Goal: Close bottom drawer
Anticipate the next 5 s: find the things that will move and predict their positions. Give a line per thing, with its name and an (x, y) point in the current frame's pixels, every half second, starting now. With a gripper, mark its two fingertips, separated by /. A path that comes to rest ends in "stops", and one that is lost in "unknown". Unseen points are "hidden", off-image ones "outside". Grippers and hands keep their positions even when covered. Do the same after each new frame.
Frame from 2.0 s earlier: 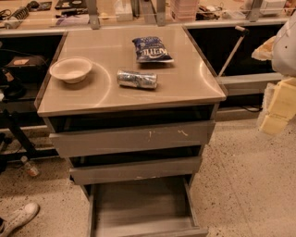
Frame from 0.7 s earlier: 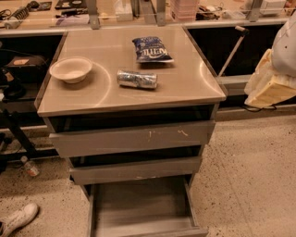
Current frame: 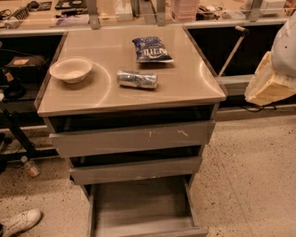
robot gripper with yellow fingers: (248, 100)/(246, 93) (248, 138)/(248, 128) (245, 166)/(246, 156) (241, 190)/(242, 180) (237, 214)/(238, 204) outside outside outside outside outside outside

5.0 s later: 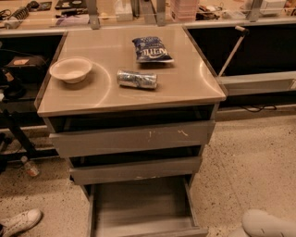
gray bottom drawer: (142, 210) (142, 210) (142, 210) (142, 210) (142, 210) (142, 210) (142, 210) (142, 207) (142, 205) (141, 202) (141, 200)
robot gripper with yellow fingers: outside outside outside outside outside outside (180, 235)/(181, 235) (178, 234)/(179, 231) (176, 231)/(177, 225) (173, 228)/(174, 223) (170, 225)/(171, 220)

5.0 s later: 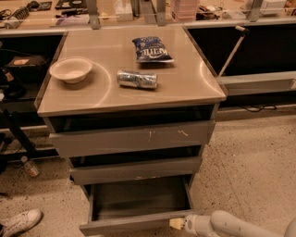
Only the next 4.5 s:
gray bottom drawer: (141, 200) (141, 197) (140, 193) (140, 191) (140, 189) (139, 185) (138, 181) (138, 178) stops
robot gripper with yellow fingers: (170, 225)/(171, 220) (167, 221)/(168, 216) (165, 216)/(165, 212) (162, 213)/(163, 208) (159, 211)/(160, 207) (158, 206)/(159, 202) (156, 201)/(157, 197) (154, 198)/(156, 194) (153, 198)/(154, 193) (175, 204)/(176, 199)

